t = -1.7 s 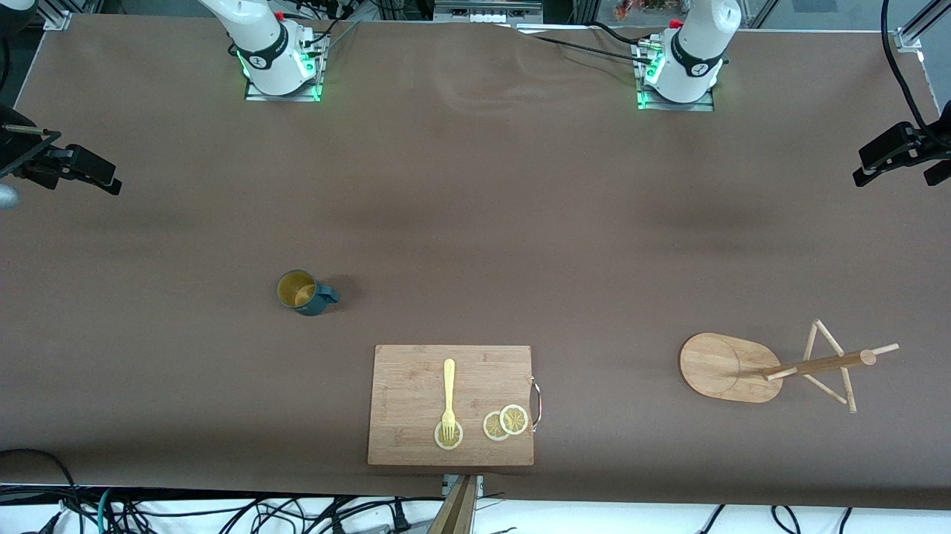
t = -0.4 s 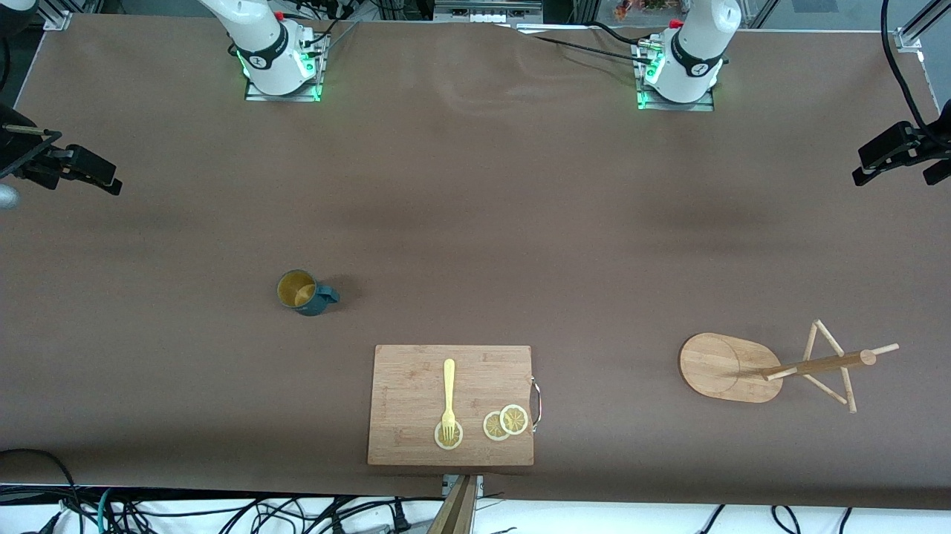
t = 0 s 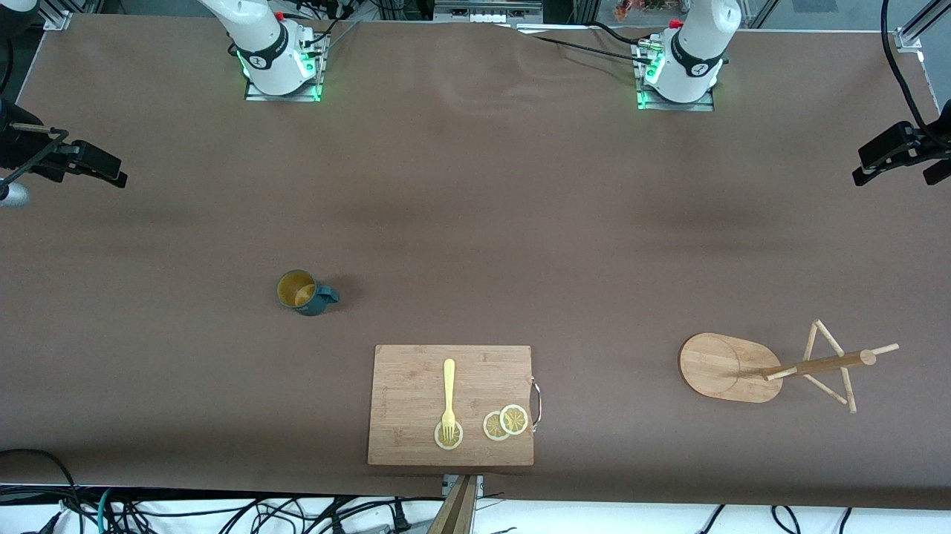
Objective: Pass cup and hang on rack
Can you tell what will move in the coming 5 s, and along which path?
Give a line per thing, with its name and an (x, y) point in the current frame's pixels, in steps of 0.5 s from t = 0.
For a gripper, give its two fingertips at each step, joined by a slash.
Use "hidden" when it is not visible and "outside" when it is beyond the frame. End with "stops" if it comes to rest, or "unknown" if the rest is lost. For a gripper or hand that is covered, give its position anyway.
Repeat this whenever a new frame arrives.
teal mug with yellow interior: (306, 292) (306, 292) (306, 292) (306, 292) (306, 292) (302, 292) (297, 292) (297, 281) (361, 256) (443, 246) (512, 249)
robot's right gripper: (64, 177)/(122, 182) (75, 175)/(132, 180) (159, 218)/(211, 217) (240, 270)/(284, 272) (255, 284)/(295, 286) (268, 287)/(286, 286) (265, 290)/(268, 290) (260, 280)/(263, 280) (320, 260)/(323, 259) (417, 244)/(419, 243) (487, 247)/(489, 247)

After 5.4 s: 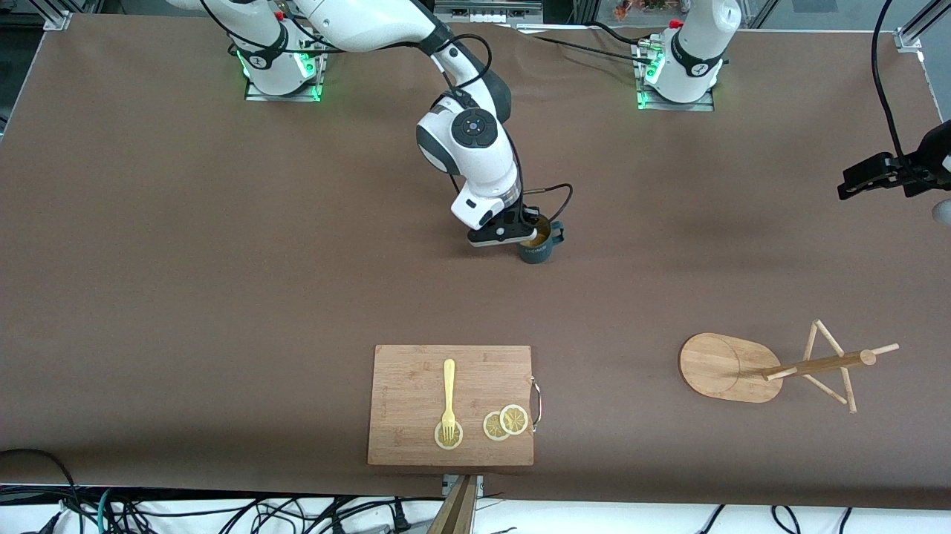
robot's left gripper: (842, 192)/(902, 190) (835, 196)/(895, 194) (823, 201)/(880, 200) (790, 205)/(845, 209) (710, 203)/(758, 211) (665, 198)/(703, 216) (664, 198)/(686, 230) (651, 203)/(659, 240) (617, 197)/(617, 234) (584, 204)/(584, 240) (572, 219)/(572, 256)
robot's right gripper: (513, 238)/(515, 238) (506, 233)/(536, 229) (398, 224)/(447, 223) (264, 208)/(317, 219) (198, 195)/(254, 204) (148, 195)/(201, 197) (141, 192)/(196, 189) (126, 189)/(181, 187) (91, 195)/(147, 196) (77, 185)/(133, 187) (81, 182)/(136, 184)

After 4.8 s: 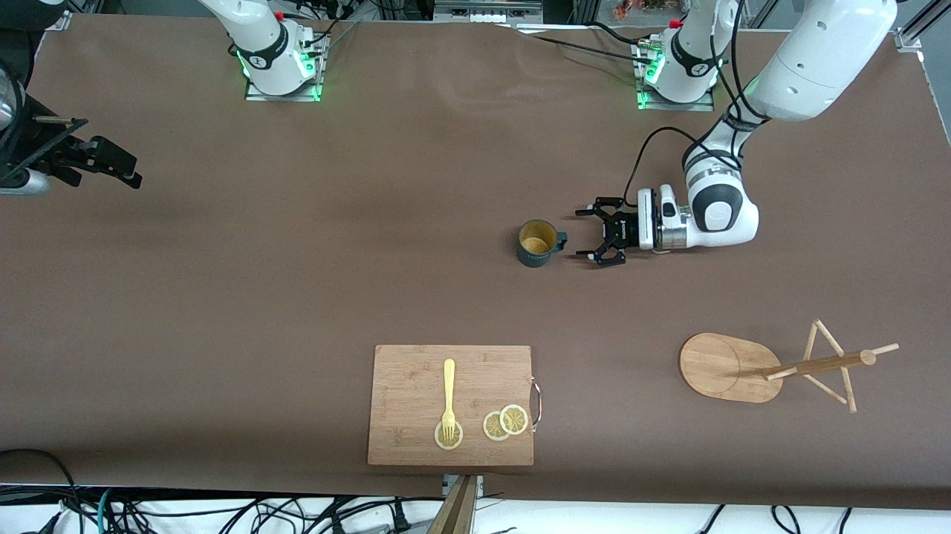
teal mug with yellow interior: (539, 243) (539, 243) (540, 244) (542, 245) (562, 239) (631, 219) (691, 211) (735, 212) (780, 243) (804, 275) (805, 297)
robot's left gripper: (575, 215)/(575, 253) (563, 220)/(563, 257) (555, 225)/(555, 251) (554, 234)/(554, 242) (571, 236)/(572, 244) (645, 205)/(644, 214) (709, 193)/(708, 201) (758, 192)/(753, 198) (814, 228)/(805, 231) (847, 263)/(835, 264) (831, 282)/(820, 283)
robot's right gripper: (81, 182)/(137, 184) (87, 185)/(142, 187) (93, 180)/(147, 181) (93, 178)/(147, 180) (60, 172)/(115, 176) (76, 176)/(131, 178) (83, 174)/(138, 175) stops

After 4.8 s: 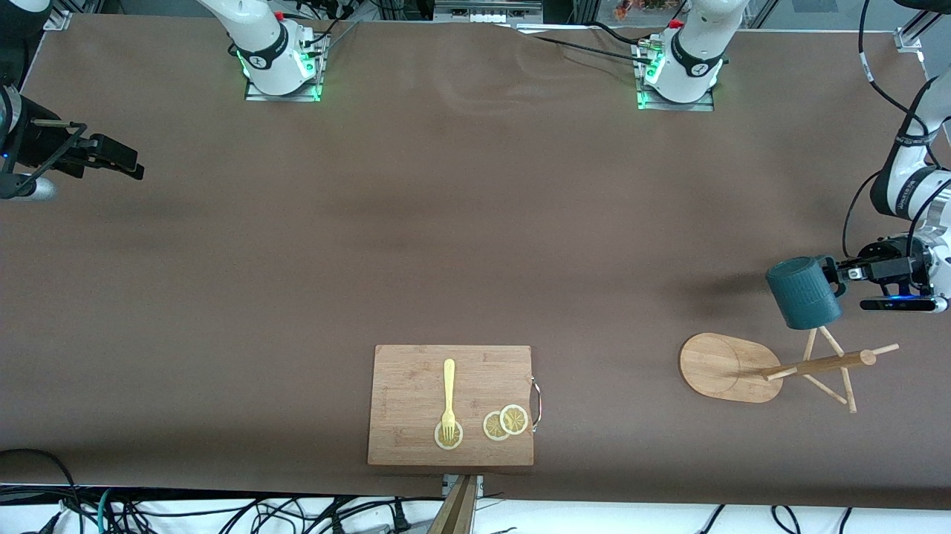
teal mug with yellow interior: (804, 292) (806, 303) (813, 314) (819, 321) (812, 326) stops
robot's left gripper: (835, 277)/(824, 277) (833, 289)/(822, 289) (847, 298)/(835, 298) (849, 305)/(838, 305) (857, 308)/(830, 307) (887, 296)/(836, 296) (898, 250)/(867, 262) (940, 210)/(935, 231) (885, 150)/(924, 177) (764, 127)/(819, 131) (769, 140)/(826, 138)

